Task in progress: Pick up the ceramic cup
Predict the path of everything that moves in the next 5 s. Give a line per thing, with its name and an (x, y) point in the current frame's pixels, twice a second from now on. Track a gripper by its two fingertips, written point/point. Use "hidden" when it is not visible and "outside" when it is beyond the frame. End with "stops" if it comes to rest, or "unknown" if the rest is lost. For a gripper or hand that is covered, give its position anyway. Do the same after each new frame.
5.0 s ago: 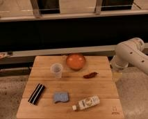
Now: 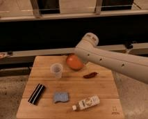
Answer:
robot's right gripper: (87, 73)/(76, 60) (83, 72)/(72, 59) (80, 71)/(68, 59) (77, 70)/(64, 58) (72, 70)/(60, 59) (69, 71)/(57, 61) (67, 72)/(55, 61) (66, 73)/(54, 63) (65, 73)/(52, 64) (64, 73)/(51, 65) (63, 73)/(49, 66)

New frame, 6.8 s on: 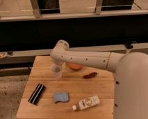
robot's right gripper: (63, 73)/(49, 66) (64, 71)/(52, 63) (68, 65)/(56, 57) (69, 68)/(58, 59) (69, 70)/(57, 61) (69, 72)/(56, 63) (68, 74)/(55, 66) (67, 76)/(55, 67) (66, 78)/(53, 69) (66, 80)/(53, 71) (65, 79)/(52, 71)

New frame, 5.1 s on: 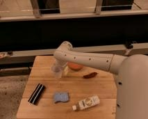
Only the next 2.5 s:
robot's right gripper: (65, 79)/(52, 71) (65, 80)/(52, 72) (66, 82)/(53, 74) (68, 82)/(56, 74) (67, 82)/(55, 74) (65, 82)/(54, 75)

